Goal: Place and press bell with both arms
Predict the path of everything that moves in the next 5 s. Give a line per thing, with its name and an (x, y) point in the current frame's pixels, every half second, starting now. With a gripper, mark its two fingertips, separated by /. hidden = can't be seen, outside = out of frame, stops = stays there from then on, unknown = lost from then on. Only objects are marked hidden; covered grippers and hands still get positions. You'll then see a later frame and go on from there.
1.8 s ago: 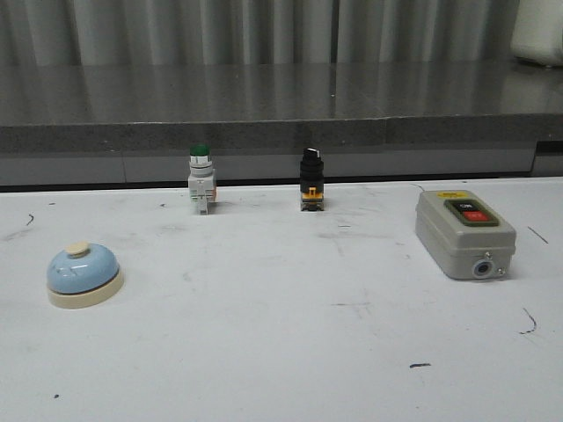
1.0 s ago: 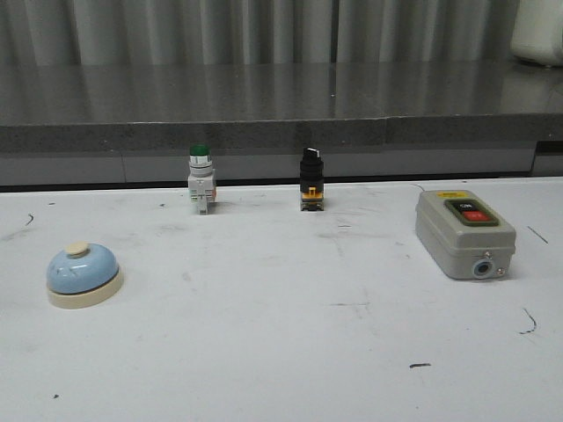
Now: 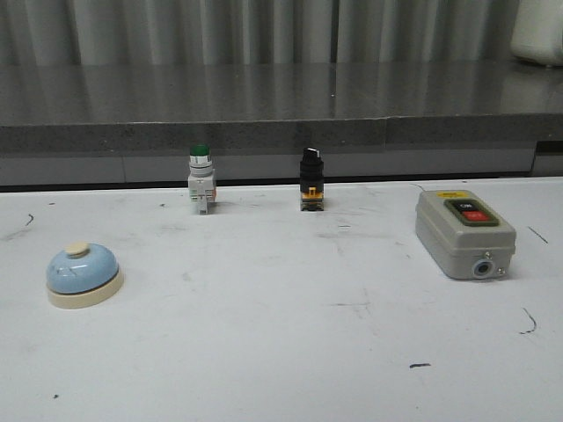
blue bell with cream base: (84, 276) (84, 276) (84, 276) (84, 276) (90, 268) (100, 254) (201, 241) (254, 248) stops
robot's left gripper: outside outside outside/(60, 198) (56, 248)/(123, 262) (65, 281)/(127, 298) (78, 273)/(121, 285) (213, 228)/(252, 243) (244, 250)/(286, 268) (247, 182)/(293, 196) (118, 129)/(121, 130) outside

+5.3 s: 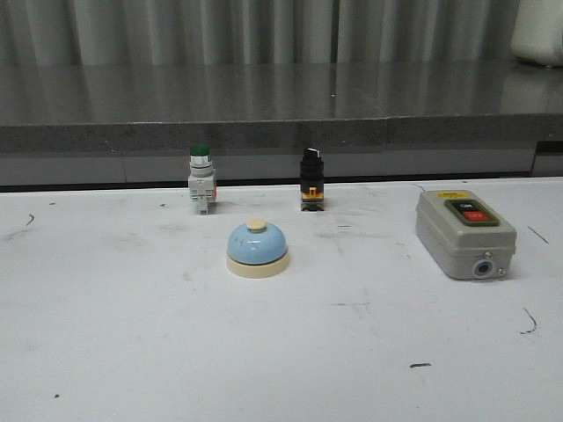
robot's right gripper: outside outside outside outside outside (349, 142)/(349, 142) (237, 183)/(237, 183) (240, 211)/(240, 211) (238, 177)/(238, 177) (407, 88)/(407, 88) outside

